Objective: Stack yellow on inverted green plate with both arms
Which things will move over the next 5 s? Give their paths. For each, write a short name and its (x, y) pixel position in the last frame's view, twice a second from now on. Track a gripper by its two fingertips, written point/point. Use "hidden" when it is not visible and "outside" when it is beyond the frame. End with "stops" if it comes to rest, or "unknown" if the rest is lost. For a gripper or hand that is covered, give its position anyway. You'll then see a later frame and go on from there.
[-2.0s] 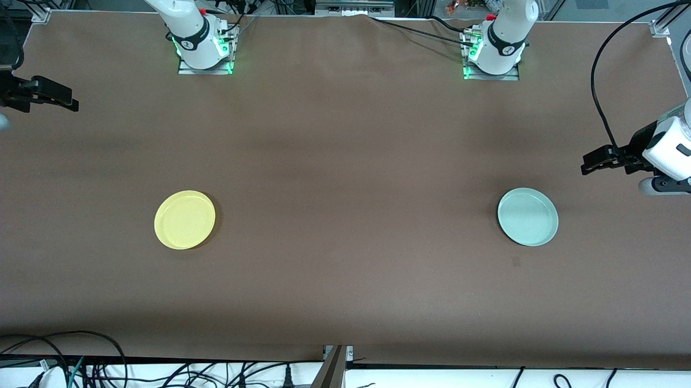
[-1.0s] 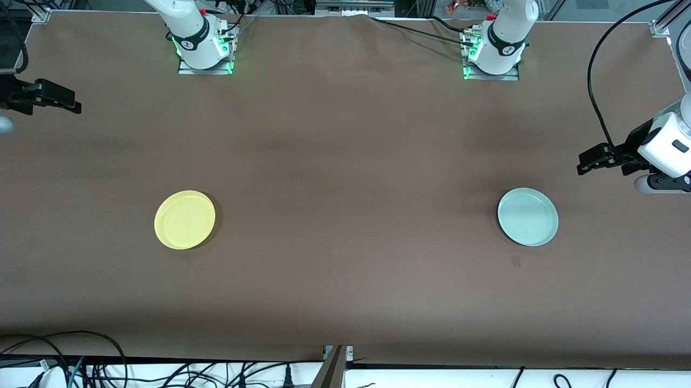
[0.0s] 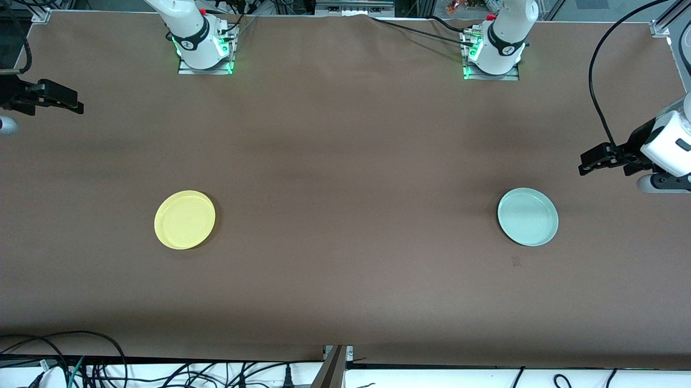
pale green plate: (528, 217) (528, 217) (528, 217) (528, 217) (528, 217) (528, 217) (528, 217) (528, 217) (526, 214) (506, 207) (471, 198)
robot's left gripper: (582, 171)/(624, 171) (588, 170)/(631, 171) (604, 160)/(653, 160) (590, 157)/(635, 158) (568, 198)/(605, 197) (564, 209)/(598, 209) (549, 214)/(579, 214) (542, 212)/(568, 213) (548, 213)/(553, 213) (550, 212)/(551, 212) (518, 203)/(519, 203)
robot's right gripper: (35, 111)/(79, 109) (32, 110)/(77, 109) (32, 110)/(76, 110) (34, 111)/(78, 110) (35, 112)/(79, 111) (37, 118)/(81, 117) (40, 122)/(82, 121) (48, 139)/(87, 139) (75, 177)/(110, 178) (108, 200)/(138, 200) (135, 201)/(161, 202)

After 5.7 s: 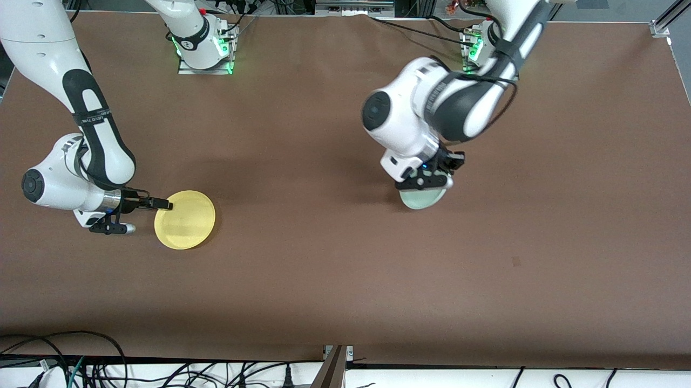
pale green plate: (424, 185) (417, 175) (394, 171) (375, 173) (367, 176) (365, 174) (362, 174) (358, 174) (357, 176) (352, 173) (339, 166)
robot's left gripper: (451, 170)/(452, 170) (436, 161)/(437, 160) (401, 154)/(401, 153) (379, 157)/(379, 157) (370, 157)/(371, 156) (368, 158)/(370, 153) (358, 161)/(364, 144) (355, 162)/(362, 145) (352, 163)/(363, 147) (346, 161)/(359, 147) (325, 155)/(343, 145)
robot's right gripper: (147, 206)/(170, 207) (148, 206)/(171, 206) (154, 207)/(166, 207) (158, 207)/(163, 207) (158, 209)/(162, 209) (151, 208)/(154, 208) (153, 207)/(160, 206) (154, 213)/(171, 212) (160, 214)/(170, 213) stops

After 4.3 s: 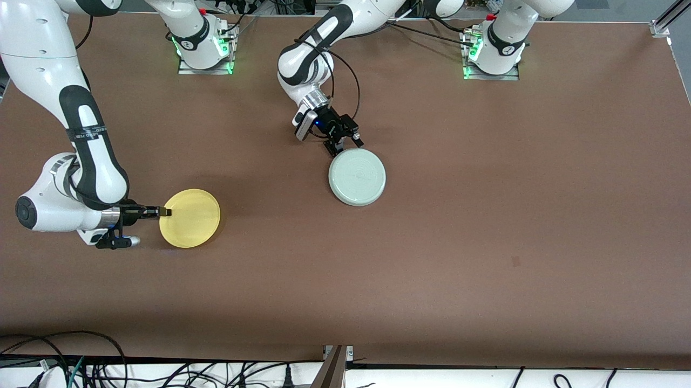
yellow plate: (190, 218) (193, 214) (193, 214) (191, 213) (182, 206) (175, 201) (174, 199) (175, 199) (174, 199) (178, 198) (187, 197)
pale green plate: (357, 177) (344, 168) (331, 162) (317, 146) (310, 131) (296, 120) (307, 142) (331, 179) (341, 207) (327, 191) (333, 192)
robot's left gripper: (350, 162)/(362, 147) (334, 155)/(349, 143) (317, 154)/(336, 145) (305, 134)/(326, 128) (304, 119)/(326, 112) (281, 102)/(306, 97) (281, 116)/(307, 112) (315, 169)/(340, 168) (323, 205)/(352, 207) (297, 180)/(326, 180) (300, 188)/(330, 187)
robot's right gripper: (162, 213)/(169, 213) (165, 213)/(166, 213) (165, 214)/(165, 214) (162, 212)/(163, 212) (152, 209)/(152, 209) (141, 202)/(141, 202) (144, 203)/(144, 202) (143, 202)/(143, 202) (142, 202)/(142, 202) (141, 202)/(141, 201) (148, 201)/(149, 201)

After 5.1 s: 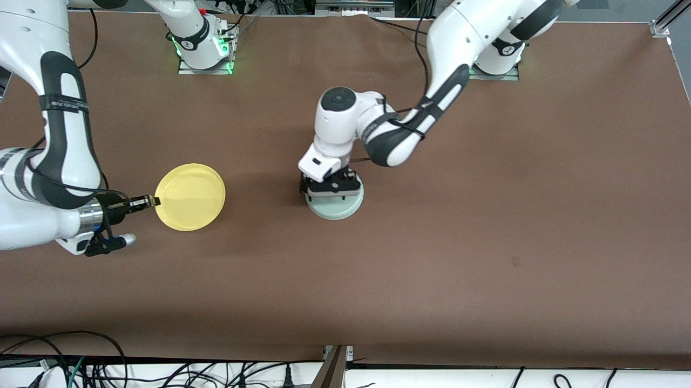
yellow plate: (190, 197) (221, 203) (271, 204) (315, 194) (329, 188) stops
robot's left gripper: (310, 197)/(340, 196) (369, 223)/(401, 218) (437, 214)/(475, 212) (510, 175)/(556, 175) (581, 146)/(632, 150) (630, 118)/(683, 119) (612, 122)/(660, 120) (606, 132)/(653, 130) (604, 140)/(649, 139) (608, 147)/(653, 146) (609, 147)/(655, 145)
robot's right gripper: (156, 201)/(157, 201) (187, 206)/(188, 206) (242, 203)/(242, 203) (286, 189)/(286, 189) (298, 182)/(299, 182) (306, 179)/(306, 179) (305, 180)/(305, 180) (304, 182)/(306, 182) (279, 187)/(301, 189) (192, 197)/(226, 197) (111, 177)/(151, 176)

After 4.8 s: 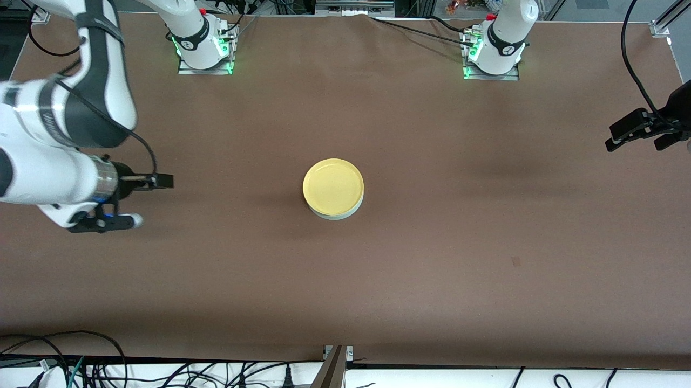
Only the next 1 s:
robot's right gripper: (132, 186)/(169, 184) (76, 148)/(120, 146) (39, 111)/(85, 111)

